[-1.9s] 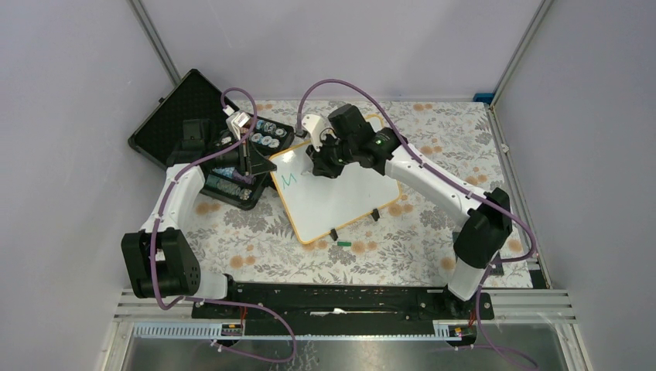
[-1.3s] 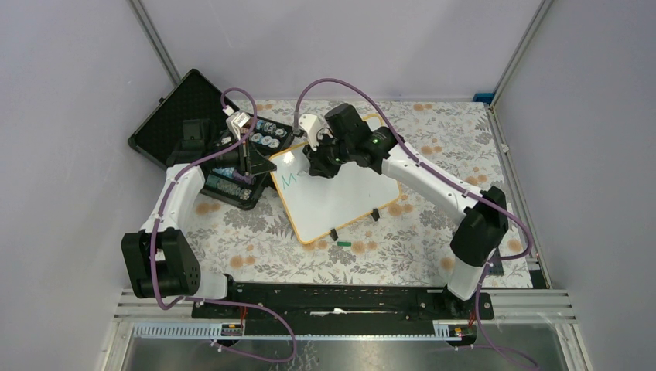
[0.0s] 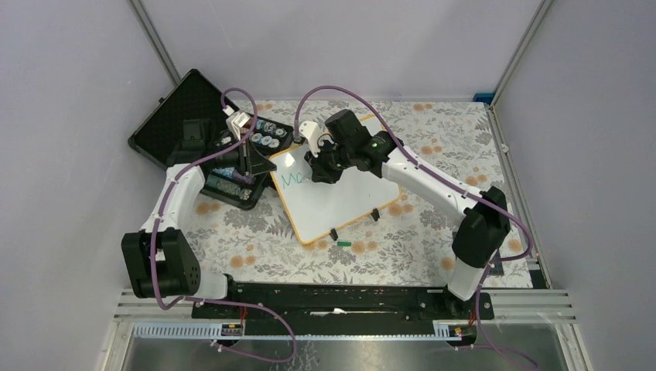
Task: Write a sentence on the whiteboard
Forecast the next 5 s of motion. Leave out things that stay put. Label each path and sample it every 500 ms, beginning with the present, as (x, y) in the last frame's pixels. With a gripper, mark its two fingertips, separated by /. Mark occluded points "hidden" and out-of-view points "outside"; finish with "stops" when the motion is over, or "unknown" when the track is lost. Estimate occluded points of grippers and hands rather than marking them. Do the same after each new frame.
green whiteboard marker: (317, 179) (318, 178) (319, 172) (317, 172) (318, 173) (320, 172) stops
robot's right gripper: (314, 178)/(315, 176) (316, 176)/(317, 174) (317, 170)/(318, 168) (314, 171)/(315, 169) (312, 174)/(313, 172) (323, 167)/(324, 165) stops

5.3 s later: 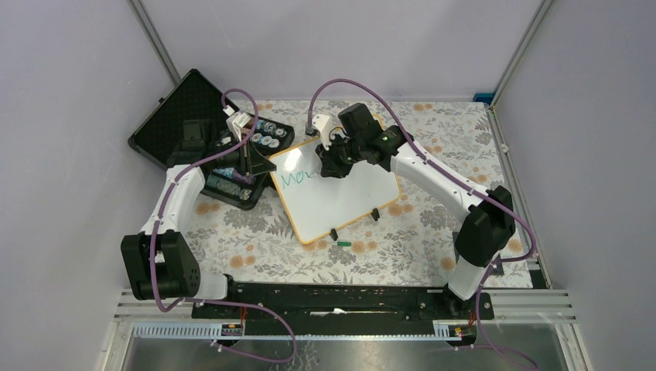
green whiteboard marker: (326, 174) (326, 174) (327, 167) (333, 168) (332, 169) (331, 168) (333, 167) (334, 163) (331, 166) (332, 175) (336, 173)
robot's right gripper: (323, 173)/(324, 171) (323, 173)/(324, 171) (325, 167)/(326, 165) (330, 168)/(331, 166) (329, 168)/(331, 166) (329, 168)/(330, 166) (331, 166)/(332, 164) (331, 162)/(333, 160) (327, 165)/(328, 163) (328, 175)/(329, 173) (334, 171)/(335, 169)

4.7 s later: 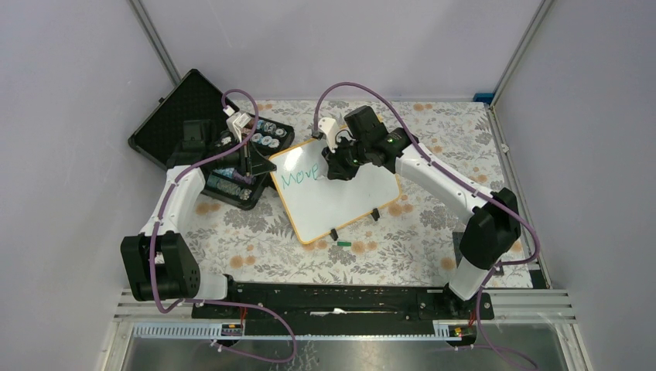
green whiteboard marker: (333, 176) (338, 170) (340, 170) (342, 170) (343, 170) (344, 166) (345, 162) (345, 158) (344, 153) stops
robot's right gripper: (330, 175)/(331, 173) (335, 169)/(336, 167) (333, 172)/(334, 171) (332, 174)/(333, 172) (338, 170)/(339, 168) (340, 164)/(341, 162) (341, 164)/(342, 162) (342, 156)/(343, 154) (341, 151)/(342, 149) stops

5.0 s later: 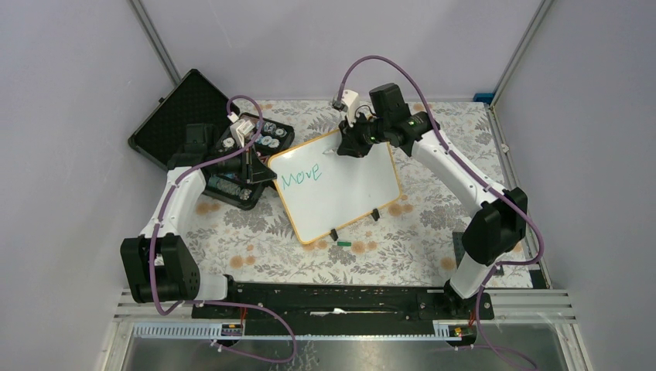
green whiteboard marker: (342, 152) (344, 162) (344, 170) (341, 173) (340, 170) (341, 165) (345, 162) (349, 161) stops
robot's right gripper: (338, 152)/(339, 150) (339, 160)/(340, 159) (343, 174)/(344, 172) (337, 177)/(338, 175) (337, 170)/(338, 168) (337, 163)/(338, 161) (341, 160)/(343, 159) (343, 163)/(344, 161) (349, 159)/(350, 158) stops

